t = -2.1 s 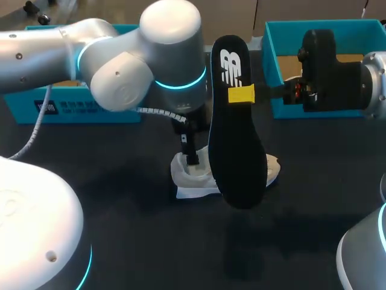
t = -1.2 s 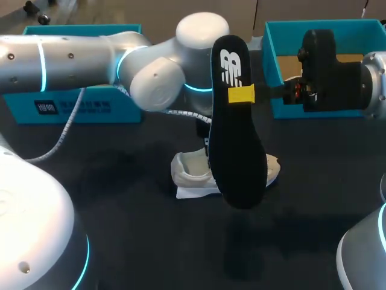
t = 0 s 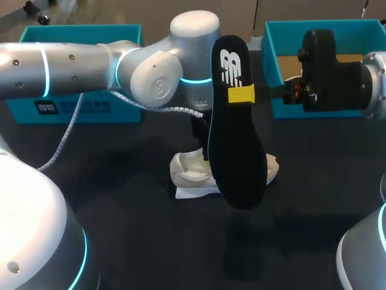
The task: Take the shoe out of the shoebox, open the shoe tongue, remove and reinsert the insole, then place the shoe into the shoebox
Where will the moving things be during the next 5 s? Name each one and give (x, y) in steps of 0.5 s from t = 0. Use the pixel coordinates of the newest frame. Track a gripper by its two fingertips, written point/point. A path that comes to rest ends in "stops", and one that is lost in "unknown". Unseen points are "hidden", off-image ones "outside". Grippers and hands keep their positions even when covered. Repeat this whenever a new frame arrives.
white sneaker: (223, 173) (216, 171) (208, 169) (205, 168) (208, 172) (209, 176) stops
black and blue insole: (236, 126) (236, 126) (236, 126) (236, 126) (236, 126) (236, 126) (236, 126) (236, 126) (236, 126) (236, 126) (253, 115)
robot's left gripper: (211, 164)/(211, 165) (209, 159)/(209, 160) (212, 155)/(210, 155) (209, 158)/(208, 158) (213, 160)/(212, 160) (216, 168)/(215, 168) (217, 167)/(216, 167) (217, 170)/(215, 169) (229, 166)/(207, 160) (239, 141)/(208, 139) (240, 118)/(207, 121)
robot's right gripper: (228, 96)/(228, 96) (228, 96)/(228, 96) (228, 96)/(228, 96) (228, 96)/(228, 96) (228, 96)/(228, 96) (228, 96)/(228, 96) (228, 96)/(228, 96) (228, 96)/(228, 96) (228, 96)/(228, 96) (228, 96)/(228, 96) (250, 83)/(250, 84)

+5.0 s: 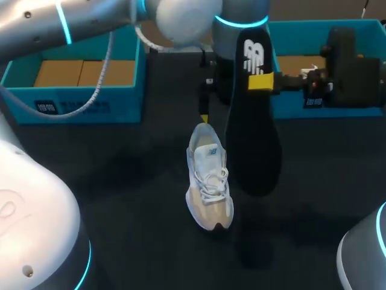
black and blue insole: (253, 115) (264, 106) (275, 98) (279, 89) (277, 83) (277, 79) (273, 73) (260, 70) (247, 67) (234, 64) (225, 65)
robot's left gripper: (240, 118)/(207, 121) (230, 107)/(196, 112) (225, 91)/(190, 101) (220, 81)/(186, 95) (217, 82)/(184, 98) (216, 66)/(187, 85) (211, 55)/(190, 82) (208, 43)/(195, 74) (210, 40)/(203, 74) (217, 53)/(213, 75) (223, 54)/(221, 66)
robot's right gripper: (250, 83)/(250, 84) (289, 75)/(289, 76) (294, 65)/(293, 65) (279, 55)/(279, 56) (277, 52)/(277, 53) (282, 43)/(281, 44) (273, 41)/(272, 42) (265, 35)/(264, 36) (255, 36)/(255, 37) (234, 34)/(234, 35) (223, 36)/(223, 37)

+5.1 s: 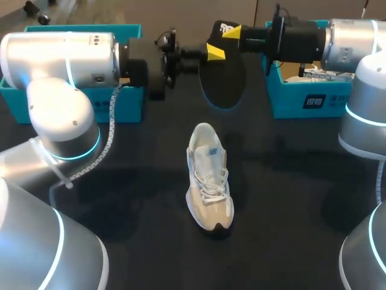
black and blue insole: (223, 66) (224, 64) (212, 61) (205, 65) (204, 66) (202, 66) (204, 60) (206, 54) (207, 58) (213, 72) (219, 84)
robot's left gripper: (224, 56)/(223, 64) (224, 60)/(224, 62) (213, 55)/(213, 58) (206, 60)/(206, 63) (206, 61)/(206, 64) (204, 63)/(203, 66) (207, 59)/(206, 62) (207, 56)/(207, 58) (208, 59)/(208, 61) (212, 65)/(212, 65) (218, 77)/(218, 76)
robot's right gripper: (222, 37)/(222, 38) (224, 34)/(224, 51) (243, 37)/(243, 71) (268, 45)/(264, 77) stops

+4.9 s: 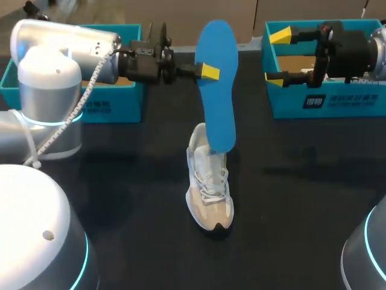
black and blue insole: (218, 83) (222, 89) (223, 90) (225, 91) stops
robot's left gripper: (218, 76)/(218, 75) (222, 78)/(222, 77) (223, 80)/(223, 78) stops
robot's right gripper: (269, 43)/(265, 75) (266, 44)/(266, 75) (258, 40)/(266, 71) (248, 35)/(268, 65) (239, 38)/(270, 64) (227, 39)/(264, 59) (218, 42)/(259, 54) (212, 44)/(255, 50) (209, 45)/(252, 48) (205, 40)/(248, 45) (224, 26)/(266, 37)

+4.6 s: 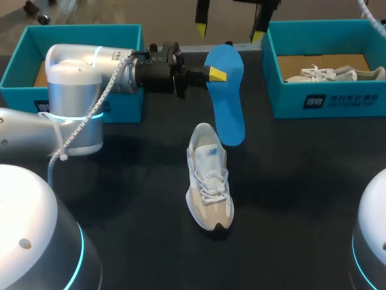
black and blue insole: (226, 93) (226, 93) (226, 93) (226, 93) (226, 93) (226, 93) (226, 93) (224, 88) (219, 73) (216, 58) (215, 58)
robot's left gripper: (226, 80)/(226, 78) (226, 80)/(226, 78) (226, 80)/(226, 78) (226, 80)/(226, 78) (226, 80)/(226, 78) (226, 80)/(226, 78) (226, 80)/(226, 78) (224, 78)/(224, 77) (218, 71)/(218, 71) (215, 62)/(215, 63) (215, 63)/(215, 65)
robot's right gripper: (206, 35)/(249, 41) (230, 24)/(271, 36) (252, 29)/(288, 47) (258, 41)/(287, 61) (263, 47)/(282, 73) (270, 59)/(279, 86) (270, 64)/(274, 91) stops

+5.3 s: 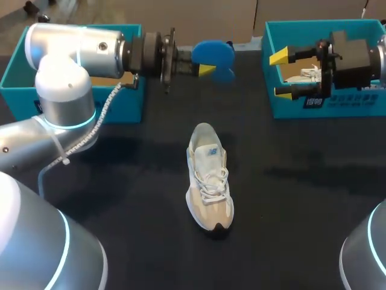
black and blue insole: (215, 61) (215, 69) (217, 75) (218, 76) (225, 77) (233, 76) (237, 75) (238, 75) (240, 73) (242, 69) (244, 66)
robot's left gripper: (215, 64)/(215, 67) (217, 70)/(217, 72) (217, 73)/(217, 75) (219, 75)/(219, 76) (225, 77)/(225, 78) (234, 74)/(234, 76) (238, 74)/(238, 76) (238, 73)/(239, 75) (229, 61)/(229, 81) (211, 57)/(209, 90) (206, 60)/(204, 95)
robot's right gripper: (269, 63)/(274, 90) (269, 63)/(274, 90) (269, 63)/(274, 90) (250, 71)/(254, 98) (237, 73)/(242, 97) (233, 78)/(236, 90) (232, 81)/(233, 88) (233, 85)/(233, 86) (236, 85)/(236, 86) (240, 81)/(240, 82) (239, 79)/(239, 80)

